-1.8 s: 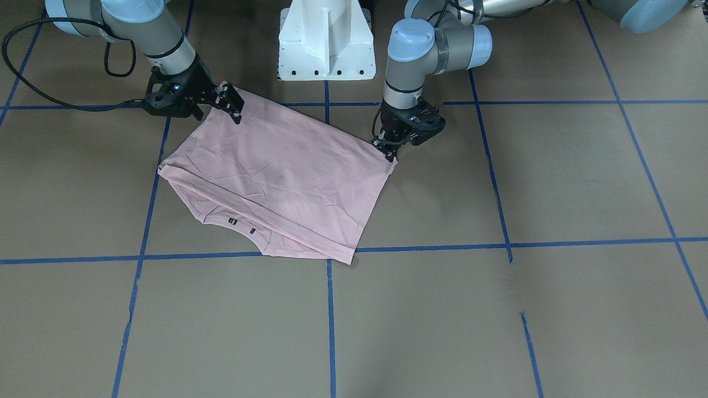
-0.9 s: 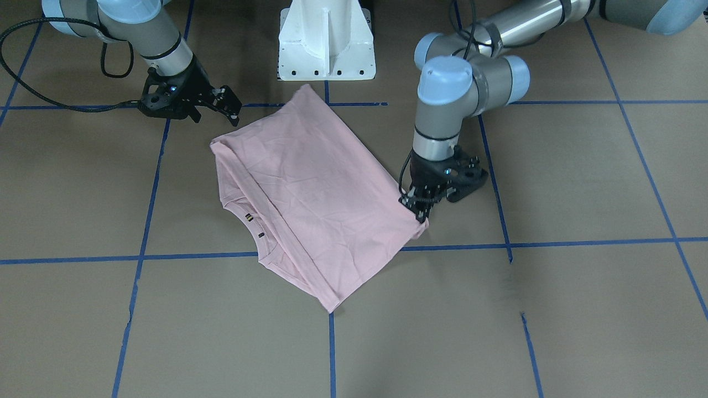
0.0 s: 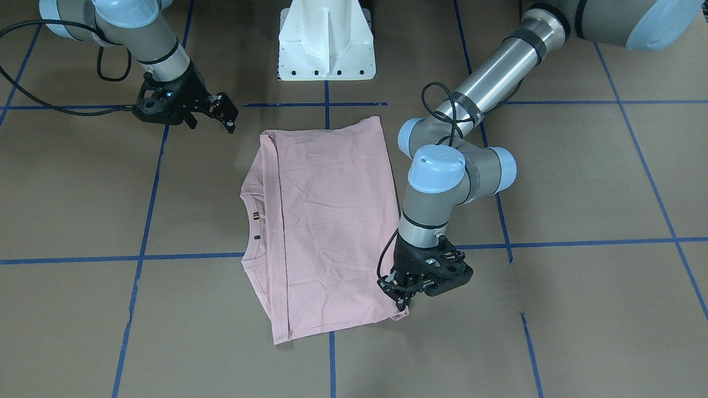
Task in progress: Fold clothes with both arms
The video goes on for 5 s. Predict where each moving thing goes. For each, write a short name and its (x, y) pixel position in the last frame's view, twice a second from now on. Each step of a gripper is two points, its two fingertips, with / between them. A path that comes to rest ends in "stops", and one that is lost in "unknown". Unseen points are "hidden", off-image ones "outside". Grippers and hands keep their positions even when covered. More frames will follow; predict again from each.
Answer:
robot's left gripper: (402, 308)/(401, 308) (409, 307)/(394, 312) (429, 235)/(395, 247) (411, 150)/(384, 165) (388, 121)/(366, 137) (381, 114)/(362, 129) (381, 118)/(365, 131) (375, 124)/(370, 128) (371, 123)/(370, 123) stops
robot's right gripper: (233, 132)/(198, 128) (236, 135)/(200, 131) (237, 139)/(201, 135) (241, 140)/(205, 136) (241, 141)/(205, 138) (240, 142)/(204, 139) (240, 142)/(204, 139) (240, 142)/(204, 139) (244, 143)/(209, 138) (271, 151)/(239, 140) (280, 147)/(250, 134)

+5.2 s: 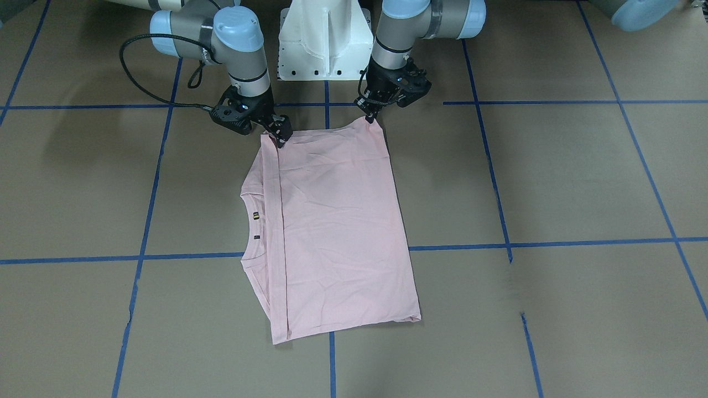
pink t-shirt: (329, 230) (329, 230) (329, 230) (329, 230) (329, 230) (329, 230) (329, 217) (329, 195) (330, 187) (332, 201) (333, 215)
robot's left gripper: (370, 122)/(369, 122) (370, 122)/(369, 122) (371, 122)/(370, 123) (371, 123)/(370, 123) (371, 123)/(370, 123) (370, 123)/(370, 124) (369, 118)/(368, 118) (368, 88)/(367, 88) (371, 82)/(370, 82) (376, 131)/(375, 131) (382, 161)/(382, 162)
robot's right gripper: (281, 147)/(251, 134) (286, 149)/(257, 136) (283, 148)/(262, 139) (284, 147)/(267, 140) (283, 147)/(269, 141) (277, 146)/(276, 145) (279, 142)/(278, 142) (280, 110)/(279, 109) (281, 110)/(280, 110) (284, 164)/(283, 164) (290, 193)/(289, 192)

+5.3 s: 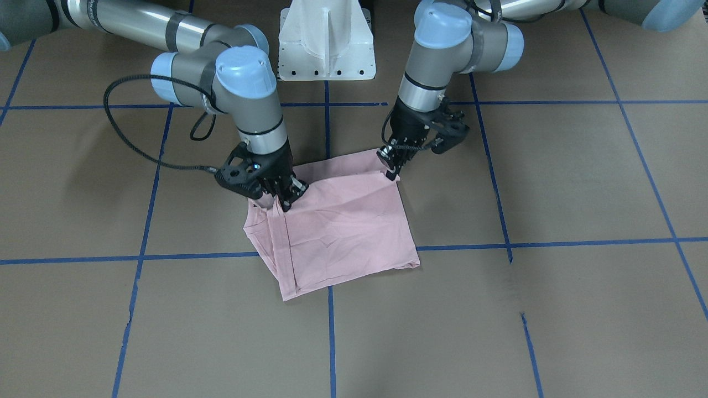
pink t-shirt: (334, 223) (329, 233) (324, 243) (320, 252) stops
robot's left gripper: (391, 179)/(390, 179) (424, 251)/(417, 256) (458, 261)/(429, 278) (488, 268)/(455, 282) (620, 268)/(579, 270) outside/(701, 228) outside outside outside outside outside
robot's right gripper: (288, 212)/(287, 211) (286, 289)/(283, 288) (279, 328)/(246, 315) (222, 349)/(175, 338) (42, 312)/outside outside outside outside outside outside outside

